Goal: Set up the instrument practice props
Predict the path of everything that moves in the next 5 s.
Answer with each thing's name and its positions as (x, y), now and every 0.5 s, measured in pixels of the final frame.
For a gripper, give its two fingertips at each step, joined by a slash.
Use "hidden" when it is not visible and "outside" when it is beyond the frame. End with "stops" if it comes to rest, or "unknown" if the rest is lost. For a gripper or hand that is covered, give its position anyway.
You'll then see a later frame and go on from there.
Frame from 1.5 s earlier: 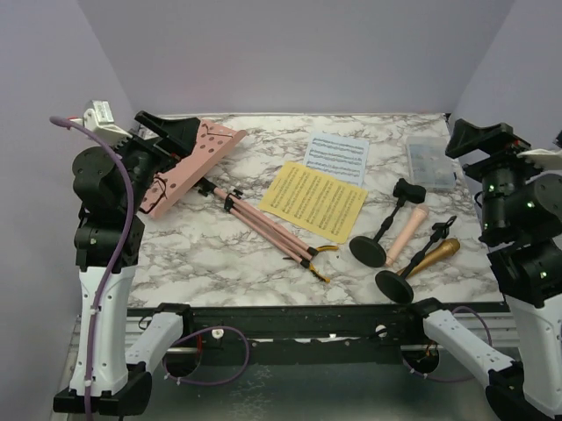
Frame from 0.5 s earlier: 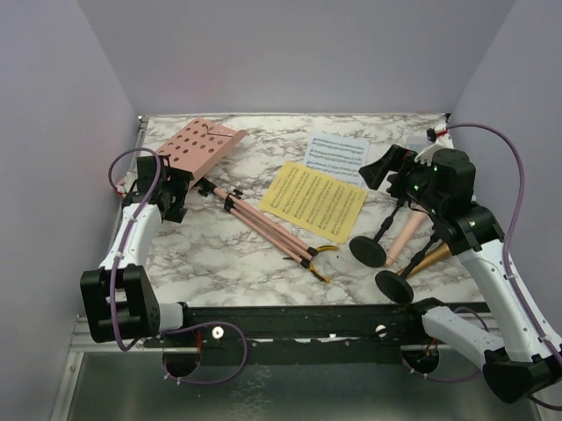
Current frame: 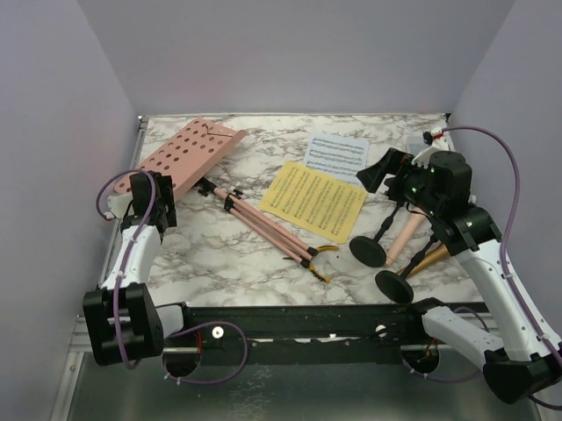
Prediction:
pink music stand: (202, 178) (202, 178) (202, 178) (202, 178) (204, 176) (205, 173) (205, 166) (207, 154) (214, 139) (218, 107) (217, 73)
yellow-handled pliers: (312, 260) (312, 260) (312, 260) (312, 260) (312, 260) (312, 260) (307, 271) (303, 273) (303, 273) (303, 270) (302, 268)
robot's left gripper: (171, 209)/(168, 179) (138, 228)/(135, 199) (149, 219)/(146, 197) (156, 212)/(154, 198) (168, 199)/(166, 191) (166, 185)/(165, 183) (167, 166)/(167, 164) (170, 153)/(169, 151) (175, 139)/(175, 137) (176, 115)/(176, 113) (170, 97)/(170, 97)
robot's right gripper: (360, 172)/(386, 180) (350, 178)/(375, 182) (295, 204)/(317, 197) (271, 214)/(290, 202) (263, 214)/(281, 199) (256, 214)/(275, 200) (254, 218)/(274, 207) (254, 205)/(277, 195) (239, 206)/(262, 196) (243, 181)/(256, 174) (227, 152)/(240, 141)

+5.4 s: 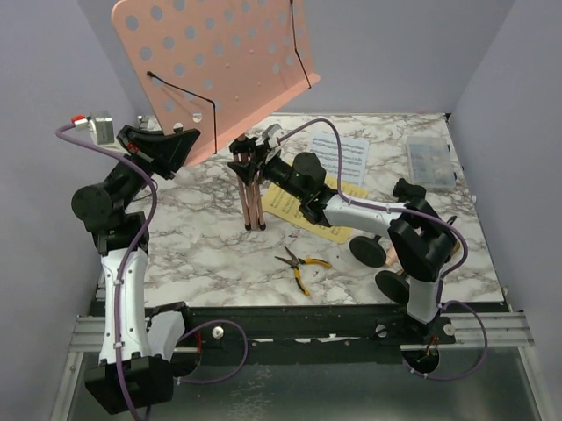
pink music stand: (227, 86) (244, 96) (262, 105) (253, 102) (246, 99) (243, 98) (247, 98) (239, 95) (270, 72) (266, 70) (254, 80)
robot's left gripper: (197, 128)/(198, 129) (212, 151)/(213, 153) (215, 157)/(216, 158) (211, 155)/(212, 155) (211, 155)/(212, 156) (212, 156)/(213, 156) (212, 153)/(213, 154) (177, 145)/(206, 146) (116, 164)/(150, 147) (201, 188)/(220, 183) (231, 169)/(243, 172)
robot's right gripper: (228, 163)/(240, 151) (241, 181)/(263, 160) (308, 203)/(335, 185) (364, 149)/(390, 147) (373, 95)/(379, 81) (334, 79)/(332, 60) (322, 89)/(320, 83) (325, 108)/(325, 108) (328, 97)/(328, 97) (332, 108)/(332, 107) (332, 121)/(332, 120)

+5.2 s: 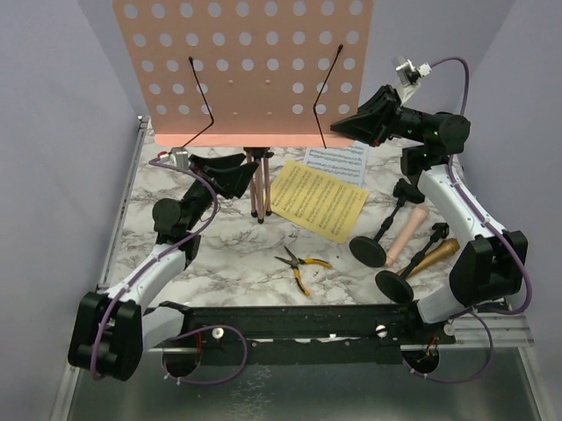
pink music stand: (249, 84) (248, 82) (244, 82) (245, 80) (255, 93) (250, 99) (241, 97) (227, 95) (211, 87) (197, 72) (187, 62)
robot's left gripper: (241, 152)/(254, 159) (248, 133)/(259, 139) (248, 121)/(262, 124) (253, 113)/(258, 114) (255, 125)/(263, 128) (247, 129)/(256, 132) (243, 128)/(252, 131) (231, 127)/(240, 129) (220, 127)/(228, 129) (212, 123)/(221, 125) (189, 86)/(200, 89)
robot's right gripper: (331, 125)/(331, 125) (328, 124)/(328, 124) (325, 125)/(325, 125) (322, 125)/(322, 125) (323, 125)/(326, 112) (360, 137)/(379, 120) (344, 181)/(367, 176) (259, 203)/(281, 192) (241, 185)/(255, 175) (226, 175)/(228, 172) (216, 158)/(218, 155)

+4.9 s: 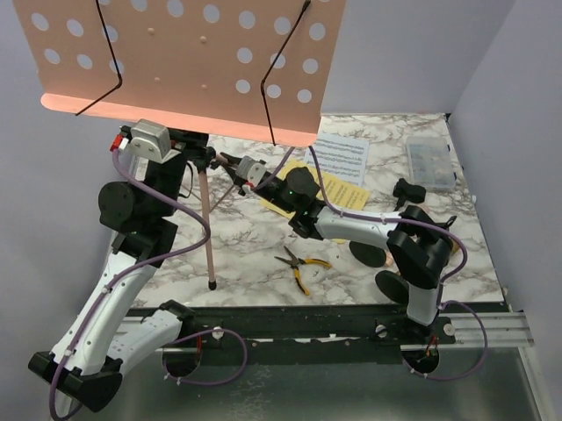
pink music stand: (186, 60) (192, 75) (184, 81) (207, 68) (209, 68) (208, 69) (203, 71) (194, 73) (186, 76) stops
robot's left gripper: (190, 88)/(201, 91) (191, 98)/(201, 100) (192, 119)/(200, 119) (181, 119)/(181, 119) (182, 163)/(205, 156) (209, 175)/(230, 161) (230, 175)/(240, 168) (233, 174)/(237, 171) (226, 178)/(230, 176) (228, 183)/(232, 181) (228, 182)/(232, 181)
robot's right gripper: (219, 158)/(221, 154) (215, 169)/(216, 166) (226, 163)/(227, 160) (246, 147)/(247, 144) (245, 149)/(246, 145) (244, 151)/(245, 147) (239, 153)/(240, 149) (234, 153)/(235, 150) (228, 157)/(229, 154) (236, 178)/(248, 159) (236, 184)/(253, 157)

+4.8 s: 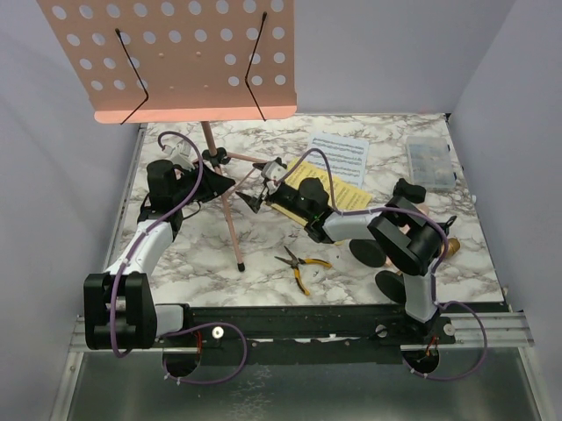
robot's right gripper: (237, 190)/(253, 164) (233, 172)/(243, 152) (223, 164)/(226, 157) (230, 159)/(230, 159) (230, 148)/(229, 159) (259, 162)/(271, 154) (244, 174)/(253, 152) (228, 169)/(232, 154) (218, 164)/(220, 156) (217, 154)/(217, 153) (226, 157)/(226, 157)

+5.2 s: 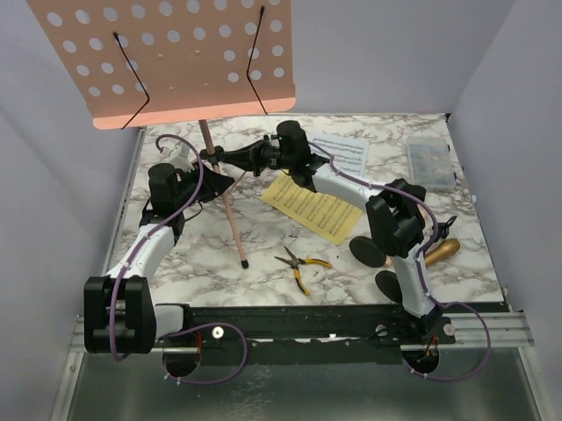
pink music stand: (183, 77) (180, 78) (178, 80) (168, 84) (159, 89) stops
robot's left gripper: (228, 181)/(232, 180) (226, 182)/(230, 181) (225, 183)/(229, 181) (218, 186)/(222, 184) (215, 190)/(219, 187) (217, 212)/(230, 195) (223, 227)/(236, 211) (225, 224)/(242, 212) (225, 227)/(244, 223) stops
robot's right gripper: (224, 156)/(224, 157) (270, 116)/(273, 139) (265, 245)/(286, 235) (227, 239)/(246, 226) (239, 235)/(239, 234) (244, 237)/(245, 235) (243, 240)/(257, 226) (285, 206)/(310, 197) (348, 175)/(369, 187) (358, 184)/(379, 197) (342, 193)/(355, 201)

